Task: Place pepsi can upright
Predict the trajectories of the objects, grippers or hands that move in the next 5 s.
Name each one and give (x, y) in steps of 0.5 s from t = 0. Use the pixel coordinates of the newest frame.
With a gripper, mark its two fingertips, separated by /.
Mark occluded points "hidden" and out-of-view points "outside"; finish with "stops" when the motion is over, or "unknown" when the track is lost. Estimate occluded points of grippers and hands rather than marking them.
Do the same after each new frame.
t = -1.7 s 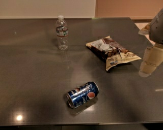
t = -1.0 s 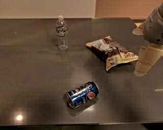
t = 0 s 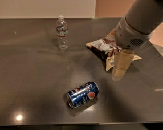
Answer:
blue Pepsi can: (83, 95) (83, 95) (83, 95) (83, 95) (83, 95) (83, 95) (83, 95) (83, 95) (82, 94) (82, 92) (81, 91)
robot gripper: (107, 37)/(116, 79) (97, 44)/(108, 86) (87, 52)/(101, 94) (83, 57)/(100, 100) (79, 63)/(99, 106) (76, 68)/(98, 111) (75, 71)/(99, 113) (75, 73)/(97, 113) (75, 76)/(94, 110) (77, 79)/(91, 104) (78, 83)/(87, 98)

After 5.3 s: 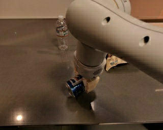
blue Pepsi can: (80, 83) (78, 72) (77, 65) (76, 61) (75, 60) (75, 58) (75, 54) (74, 51) (72, 50) (71, 51) (68, 51)
robot gripper: (77, 76)/(87, 90) (74, 64)/(86, 79) (72, 56)/(86, 70) (69, 53)/(85, 66) (68, 51)/(84, 64) (67, 50)/(84, 62) (67, 48)/(84, 56) (65, 47)/(81, 51) (64, 47)/(78, 47) (62, 49)/(77, 46) (59, 51)/(75, 46)

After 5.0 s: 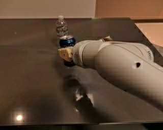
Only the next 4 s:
blue Pepsi can: (68, 51) (68, 51) (67, 51) (67, 52) (69, 53) (72, 55) (74, 57) (75, 59) (75, 60)
robot gripper: (59, 51)/(75, 46) (59, 53)/(75, 47) (59, 54)/(75, 48) (59, 54)/(74, 48) (61, 55)/(76, 50) (64, 57)/(79, 52) (66, 59)/(81, 54) (67, 61)/(82, 55) (67, 62)/(83, 56)

